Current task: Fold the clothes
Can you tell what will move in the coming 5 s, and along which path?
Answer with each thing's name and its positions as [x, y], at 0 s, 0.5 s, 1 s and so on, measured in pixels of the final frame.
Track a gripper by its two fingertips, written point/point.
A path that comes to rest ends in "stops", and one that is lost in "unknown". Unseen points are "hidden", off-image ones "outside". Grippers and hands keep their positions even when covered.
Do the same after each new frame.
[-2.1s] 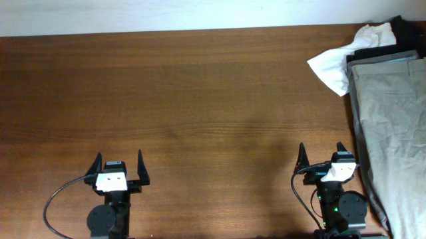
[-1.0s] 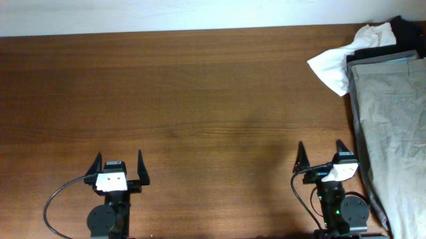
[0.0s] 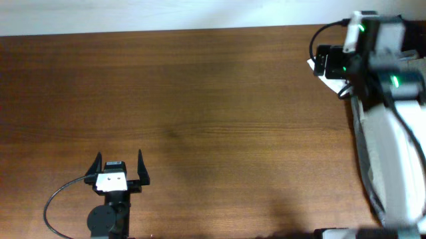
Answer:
khaki shorts: [401, 150] [401, 150] [401, 150] [401, 150] [401, 150] [401, 150] [403, 150] [402, 147] [367, 130] [245, 120] [203, 133]
robot's right gripper: [321, 54]/[363, 54] [343, 69]/[376, 64] [350, 78]/[382, 77] [350, 77]/[379, 77] [351, 80]/[371, 79] [353, 81]/[366, 81] [360, 78]/[360, 78] [363, 70]/[363, 70] [336, 37]/[336, 37] [153, 94]/[153, 94] [138, 106]/[160, 97]

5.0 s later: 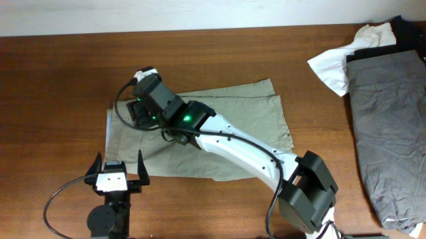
khaki shorts: [203, 133] [203, 133] [203, 133] [204, 131] [206, 123] [204, 117] [204, 115] [205, 114] [207, 117] [221, 128] [229, 138]
robot's left gripper: [101, 154]/[138, 152] [101, 154]/[138, 152] [101, 154]/[138, 152] [101, 154]/[138, 152] [101, 154]/[138, 151] [101, 154]/[138, 151] [101, 154]/[138, 152] [101, 154]/[138, 151] [101, 154]/[138, 151] [107, 147]/[145, 149] [114, 121]/[152, 129]
robot's right gripper: [132, 108]/[154, 99] [280, 66]/[301, 67] [270, 99]/[280, 97] [273, 98]/[273, 98] [270, 70]/[270, 70] [243, 60]/[260, 58] [259, 81]/[287, 75] [282, 89]/[293, 88] [285, 104]/[285, 104] [305, 125]/[305, 125] [297, 142]/[326, 149]

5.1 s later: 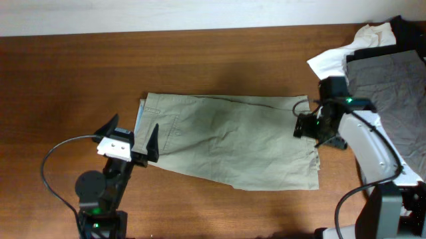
robot's left gripper: [118, 116]/[155, 125] [135, 62]/[165, 71] [140, 86]/[165, 87] [149, 101]/[168, 101] [156, 101]/[159, 101] [156, 101]/[159, 101] [156, 101]/[158, 101] [156, 101]/[158, 101] [156, 101]/[158, 101] [157, 101]/[158, 101] [154, 92]/[154, 92]
robot's right gripper: [299, 132]/[328, 140] [294, 117]/[324, 124] [294, 120]/[324, 127] [294, 121]/[325, 128] [292, 110]/[315, 115] [301, 113]/[318, 118] [303, 116]/[313, 119] [306, 112]/[319, 116] [304, 114]/[315, 117] [312, 114]/[314, 114] [315, 110]/[315, 110]

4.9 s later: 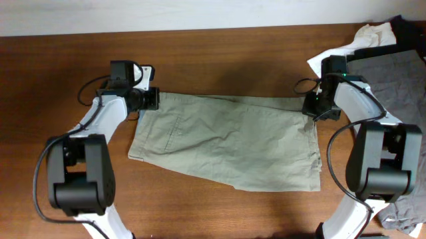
khaki shorts: [231, 139] [232, 129] [232, 123] [228, 112] [224, 101] [222, 98] [221, 101] [220, 103] [219, 106] [219, 109] [219, 112]
robot's left gripper: [156, 98]/[156, 98] [147, 93]/[147, 93] [144, 90]/[144, 90] [137, 81]/[137, 81] [129, 74]/[129, 74] [134, 62]/[134, 62] [125, 77]/[144, 77] [147, 116]/[147, 116] [137, 134]/[137, 134] [98, 107]/[126, 94] [113, 109]/[135, 102]
robot's right gripper: [314, 114]/[314, 114] [314, 92]/[314, 92] [311, 79]/[311, 79] [303, 73]/[303, 73] [314, 60]/[314, 60] [302, 60]/[302, 60] [294, 67]/[318, 74] [286, 117]/[287, 117] [291, 126]/[291, 126] [301, 105]/[323, 114] [290, 108]/[318, 117]

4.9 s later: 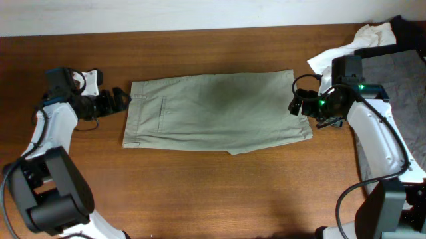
khaki shorts: [218, 112] [222, 112] [209, 111] [174, 107] [204, 106] [217, 109] [223, 112] [222, 112] [219, 111] [217, 109] [215, 103]
robot's left gripper: [108, 107]/[131, 99] [129, 116]/[148, 109] [137, 119]/[137, 119] [130, 71]/[130, 71] [204, 65]/[204, 65] [230, 82]/[230, 82] [249, 93]/[252, 94] [167, 81]/[186, 77] [162, 83]/[181, 79] stops
robot's right gripper: [290, 107]/[319, 116] [290, 110]/[318, 118] [289, 111]/[318, 119] [248, 119]/[272, 125] [238, 119]/[260, 124] [242, 117]/[263, 124] [267, 104]/[283, 116] [242, 116]/[259, 125] [234, 120]/[254, 131] [232, 123]/[245, 129] [236, 109]/[236, 109]

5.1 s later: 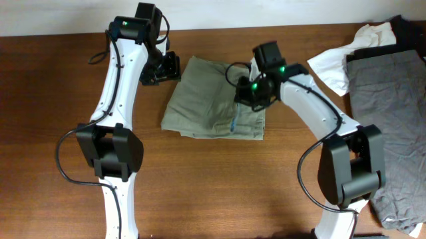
khaki shorts: [215, 101] [248, 88] [229, 106] [213, 105] [222, 106] [217, 108] [212, 112] [213, 114] stops
robot's left gripper: [161, 83]/[181, 79] [158, 84]/[178, 80] [117, 86]/[136, 78] [115, 89]/[134, 81] [115, 89]/[134, 81] [115, 88]/[134, 80] [115, 89]/[135, 81] [115, 89]/[135, 81] [115, 89]/[135, 81] [202, 79]/[204, 79] [193, 91]/[199, 91]
robot's right gripper: [237, 98]/[237, 98] [257, 66]/[257, 66] [195, 78]/[195, 78] [216, 55]/[216, 55] [220, 64]/[220, 64] [169, 50]/[169, 50] [209, 78]/[209, 78] [246, 104]/[249, 104] [241, 97]/[269, 98] [248, 105]/[248, 105] [243, 135]/[243, 135]

